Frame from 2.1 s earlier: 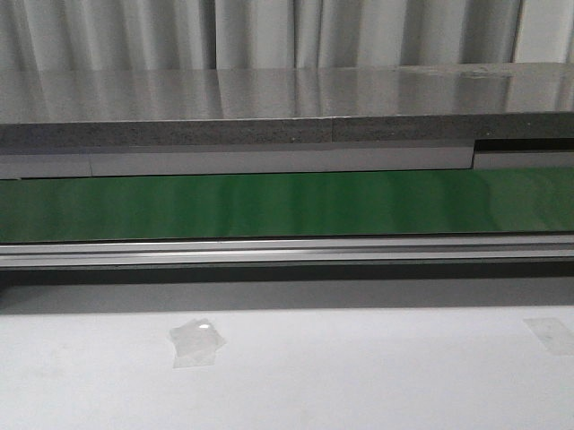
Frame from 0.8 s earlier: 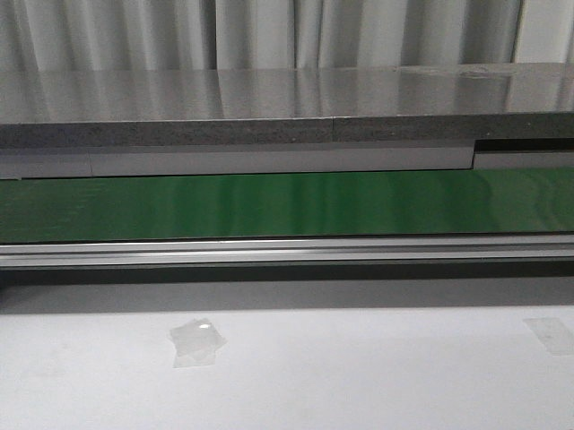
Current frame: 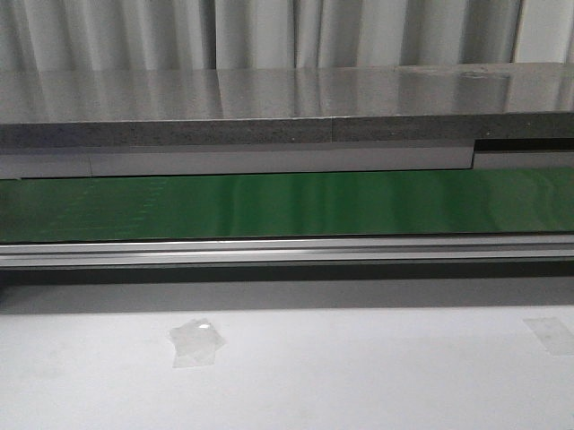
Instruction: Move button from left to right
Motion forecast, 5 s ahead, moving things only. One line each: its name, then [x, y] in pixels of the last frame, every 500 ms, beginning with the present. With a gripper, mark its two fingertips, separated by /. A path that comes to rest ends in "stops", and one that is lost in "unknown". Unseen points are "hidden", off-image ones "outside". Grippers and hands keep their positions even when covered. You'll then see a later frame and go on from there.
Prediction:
black push button with yellow cap: hidden hidden hidden hidden [40, 198] [80, 197] [121, 196] [164, 196] [210, 194] [254, 193] [299, 192]

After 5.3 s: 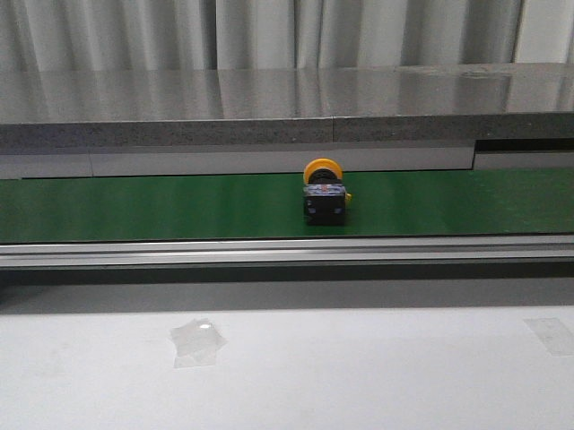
black push button with yellow cap: [326, 192] [373, 191] [419, 190] [464, 189] [509, 189] [541, 188] [552, 189] [549, 116] hidden hidden hidden
robot's right gripper: outside outside outside [568, 90]/outside [539, 135]/outside [524, 184]/outside [532, 190]/[572, 195] [537, 118]/[570, 122] outside outside outside

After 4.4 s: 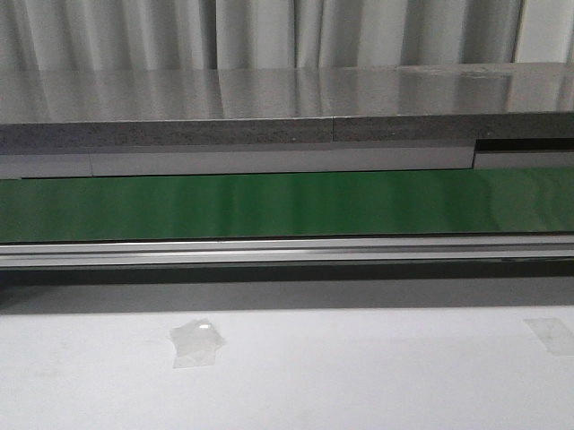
robot's right gripper: outside outside outside outside outside outside [569, 7]/outside outside outside outside outside

